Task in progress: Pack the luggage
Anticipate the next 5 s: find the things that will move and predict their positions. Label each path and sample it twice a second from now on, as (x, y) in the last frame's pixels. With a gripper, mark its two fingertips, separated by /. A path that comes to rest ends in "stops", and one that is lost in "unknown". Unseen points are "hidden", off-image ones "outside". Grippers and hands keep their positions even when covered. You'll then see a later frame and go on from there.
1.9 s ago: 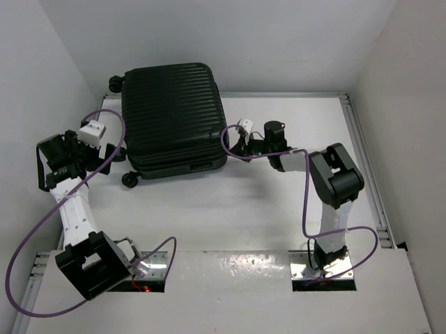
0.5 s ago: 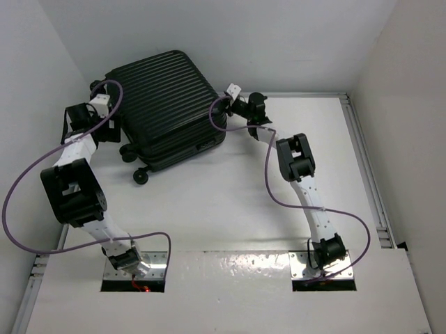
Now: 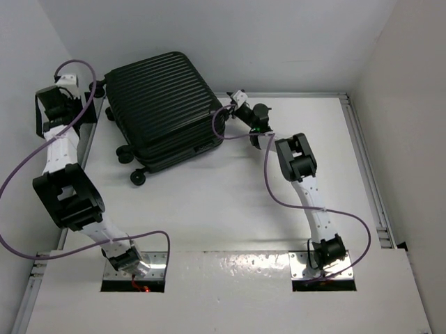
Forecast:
black ribbed wheeled suitcase: (163, 113) (173, 115) (193, 111) (210, 105) (224, 105) (250, 116) (268, 124) (258, 119) (249, 114) stops
robot's left gripper: (65, 113)/(91, 112) (124, 154)/(126, 156) (228, 142)/(228, 154) (124, 77)/(143, 87) (117, 120)/(136, 125) (139, 102)/(155, 108) (160, 111)/(173, 118) (165, 121)/(177, 128) (166, 120)/(179, 128) stops
robot's right gripper: (216, 105)/(226, 94) (264, 96)/(279, 84) (258, 122)/(270, 112) (239, 141)/(243, 138) (272, 128)/(276, 127) (341, 117)/(357, 117) (309, 156)/(315, 150) (282, 163)/(288, 155) (267, 179)/(274, 172) (267, 160)/(272, 152) (259, 164)/(261, 155)

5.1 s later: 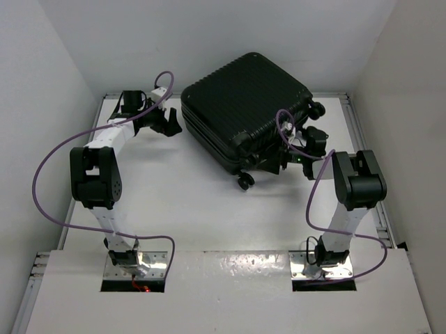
black ribbed wheeled suitcase: (248, 113) (247, 112) (246, 111) (246, 111) (248, 112) (256, 113) (262, 115) stops
robot's left gripper: (168, 121)/(181, 129) (168, 121)/(181, 129) (167, 121)/(181, 129) (162, 116)/(177, 123) (191, 110)/(198, 133) (225, 135)/(219, 159) (275, 135)/(267, 158) (292, 130)/(289, 154) (301, 120)/(304, 145) (181, 69)/(200, 81) (192, 110)/(199, 115)
robot's right gripper: (257, 166)/(259, 157) (250, 167)/(251, 160) (249, 162)/(249, 158) (248, 156)/(248, 156) (256, 157)/(256, 157) (284, 153)/(284, 153) (288, 158)/(288, 158) (291, 165)/(291, 165) (286, 167)/(286, 167) stops

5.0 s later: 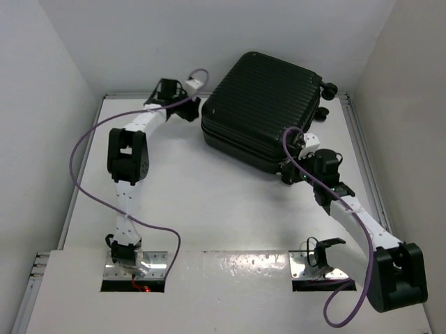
black ribbed wheeled suitcase: (263, 113) (279, 116) (293, 118) (295, 117) (292, 117) (291, 117) (291, 116) (291, 116) (268, 118) (252, 118) (276, 117)
robot's left gripper: (192, 110)/(199, 115) (217, 123)/(222, 129) (234, 122)/(244, 132) (230, 103)/(244, 107) (233, 106)/(243, 107) (233, 109)/(241, 110) (236, 111)/(245, 114) (244, 114)/(244, 114) (218, 130)/(218, 130) (198, 139)/(199, 139) (229, 139)/(229, 139)
robot's right gripper: (285, 165)/(285, 165) (297, 172)/(297, 172) (320, 170)/(320, 170) (318, 170)/(318, 170) (315, 170)/(315, 170) (312, 170)/(312, 170) (312, 170)/(312, 170) (312, 169)/(312, 169) (306, 167)/(306, 167) (288, 158)/(288, 158) (279, 163)/(279, 163)

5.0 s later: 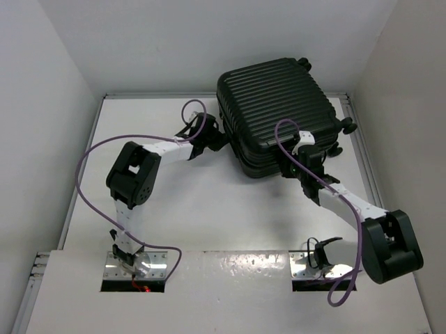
black ribbed wheeled suitcase: (279, 117) (278, 116) (279, 116) (281, 114) (291, 111) (297, 110) (298, 111) stops
robot's left gripper: (230, 139)/(230, 139) (230, 138)/(230, 138) (229, 138)/(229, 138) (231, 139)/(231, 139) (252, 170)/(263, 161) (229, 122)/(232, 118) (249, 136)/(252, 132) (251, 127)/(254, 123) (249, 127)/(252, 122) (241, 130)/(244, 126) (244, 125)/(248, 120)
robot's right gripper: (280, 164)/(280, 164) (262, 167)/(262, 167) (254, 168)/(254, 168) (254, 163)/(254, 163) (281, 152)/(281, 152) (293, 156)/(293, 156) (295, 158)/(295, 158) stops

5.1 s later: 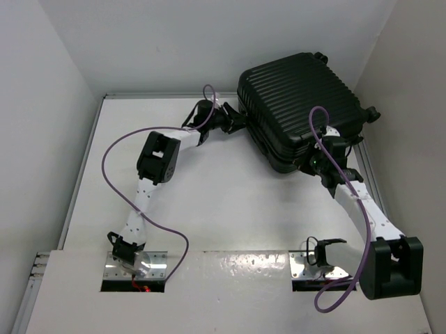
black ribbed wheeled suitcase: (300, 112) (298, 114) (292, 117) (290, 118) (287, 121) (287, 121) (286, 121) (274, 122) (235, 119) (221, 116) (221, 116)
robot's left gripper: (245, 125)/(248, 119) (248, 123)/(249, 121) (238, 124)/(239, 121) (236, 125)/(237, 122) (229, 130)/(231, 127) (199, 110)/(211, 106) (179, 127)/(197, 128) (177, 150)/(195, 158) (176, 166)/(196, 176) (144, 159)/(168, 159) (129, 152)/(154, 149)
robot's right gripper: (296, 162)/(296, 162) (291, 161)/(291, 161) (271, 167)/(271, 167) (268, 167)/(268, 167) (257, 167)/(271, 160) (306, 135)/(328, 129) (360, 120)/(382, 124) (346, 119)/(355, 118) (276, 152)/(282, 150) (251, 127)/(266, 118) (224, 170)/(239, 155)

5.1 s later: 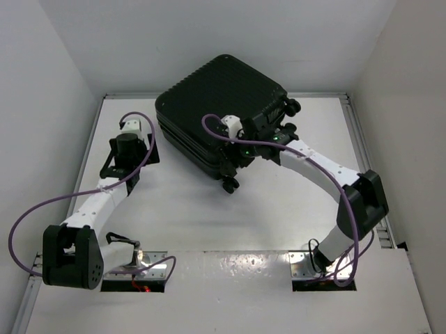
black ribbed wheeled suitcase: (221, 116) (221, 116) (230, 124) (231, 124) (235, 126) (239, 127) (240, 128) (242, 130) (243, 132) (244, 132) (247, 133)
robot's left gripper: (127, 153)/(152, 150) (125, 152)/(145, 150) (151, 147)/(170, 150) (160, 152)/(181, 154) (144, 138)/(161, 137) (159, 144)/(175, 147) (163, 145)/(173, 152) (175, 156)/(180, 164) (180, 151)/(183, 159) (182, 151)/(185, 157) (189, 157)/(189, 158)
robot's right gripper: (223, 171)/(238, 156) (220, 165)/(227, 158) (251, 171)/(258, 164) (249, 172)/(256, 165) (255, 175)/(262, 168) (257, 176)/(264, 169) (260, 178)/(267, 170) (265, 181)/(272, 173) stops

